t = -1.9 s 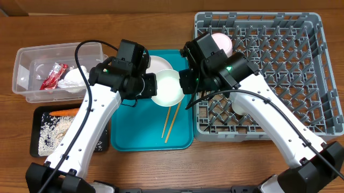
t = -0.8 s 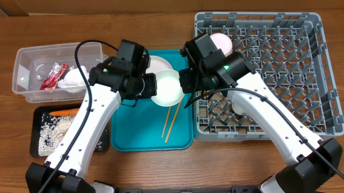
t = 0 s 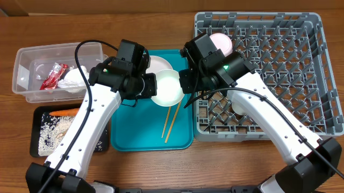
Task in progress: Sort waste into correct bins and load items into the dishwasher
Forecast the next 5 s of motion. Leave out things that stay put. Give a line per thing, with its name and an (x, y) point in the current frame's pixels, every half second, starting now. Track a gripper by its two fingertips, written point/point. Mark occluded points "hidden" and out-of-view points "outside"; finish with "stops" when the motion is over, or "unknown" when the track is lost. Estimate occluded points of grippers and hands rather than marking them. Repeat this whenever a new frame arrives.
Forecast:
white bowl: (168, 88) (168, 88) (168, 87) (168, 86) (187, 72) hidden (288, 23) (297, 22) (295, 28) (289, 33) (282, 39)
robot's left gripper: (152, 90)/(152, 90) (152, 90)/(152, 90) (152, 90)/(152, 90) (148, 89)/(162, 87) (138, 60)/(158, 57) (128, 63)/(157, 59) stops
robot's right gripper: (182, 84)/(188, 83) (183, 85)/(187, 84) (185, 84)/(185, 84) (185, 83)/(185, 83) (202, 71)/(202, 71) (252, 41)/(253, 41) (304, 23)/(304, 23) (300, 12)/(300, 12) (292, 22)/(292, 22) (272, 27)/(272, 27) (273, 27)/(273, 27)

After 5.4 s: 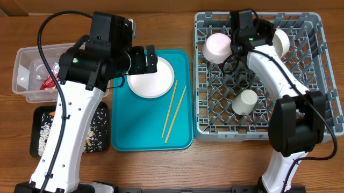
white bowl: (277, 43) (269, 49) (267, 53) (260, 59) (252, 67) (249, 71) (249, 72) (247, 72) stops
robot's right gripper: (272, 33)/(272, 33) (265, 42)/(265, 41) (266, 47)/(267, 44) (255, 56)/(260, 46) (229, 74)/(238, 57) (222, 62)/(234, 55) (254, 52)/(254, 52) (251, 66)/(252, 67) (245, 68)/(246, 68) (245, 61)/(252, 63) (241, 59)/(266, 66)

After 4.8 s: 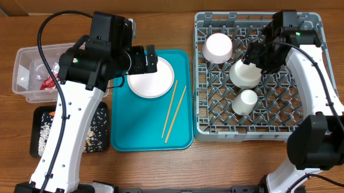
robot's left gripper: (127, 62)/(156, 58) (132, 69)/(157, 66) (149, 89)/(169, 90) (161, 101)/(171, 101) (144, 80)/(158, 80) (100, 84)/(123, 75) (94, 85)/(121, 74) (91, 86)/(119, 75) stops
robot's right gripper: (242, 60)/(259, 65) (242, 59)/(266, 66) (242, 59)/(266, 66) (242, 59)/(266, 66) (242, 59)/(266, 66) (227, 65)/(245, 76) (180, 71)/(194, 76) (153, 97)/(169, 96) (147, 93)/(174, 95) (155, 97)/(171, 98) (155, 105)/(171, 107)

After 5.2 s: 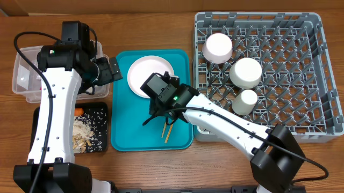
wooden chopstick: (169, 109) (169, 109) (169, 109) (170, 110) (170, 111) (174, 106) (183, 92) (192, 88) (201, 86) (208, 84) (206, 83)
robot's right gripper: (155, 106)/(170, 108) (164, 106)/(174, 108) (166, 105)/(174, 106) (167, 106)/(173, 107) (170, 108)/(170, 108) (168, 104)/(168, 104) (181, 85)/(181, 85) (207, 80)/(207, 80) (211, 79)/(211, 79) (208, 81)/(208, 81) (205, 77)/(206, 77)

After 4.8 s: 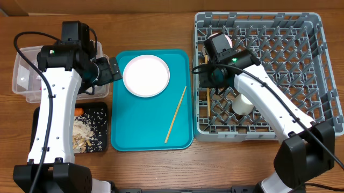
wooden chopstick: (207, 84) (203, 81) (202, 81) (201, 88) (200, 94) stops
robot's right gripper: (207, 80)/(208, 80) (203, 79)/(203, 79) (202, 79)/(203, 79) (199, 79)/(207, 79) (193, 80)/(202, 80) (171, 90)/(180, 91) (171, 97)/(180, 99) (173, 102)/(180, 105) (174, 107)/(179, 109) (172, 109)/(177, 111) (171, 110)/(179, 113)

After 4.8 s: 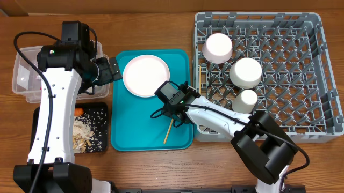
wooden chopstick: (174, 115) (174, 115) (173, 113) (168, 105) (195, 86) (206, 80) (205, 85) (201, 100) stops
robot's right gripper: (171, 110)/(178, 113) (175, 112)/(176, 112) (175, 111)/(175, 111) (170, 100)/(170, 100) (198, 75)/(198, 75) (206, 79)/(206, 79) (205, 78)/(207, 78) (202, 77)/(206, 76) (176, 50)/(182, 50) (162, 65)/(168, 64) (163, 76)/(169, 75)

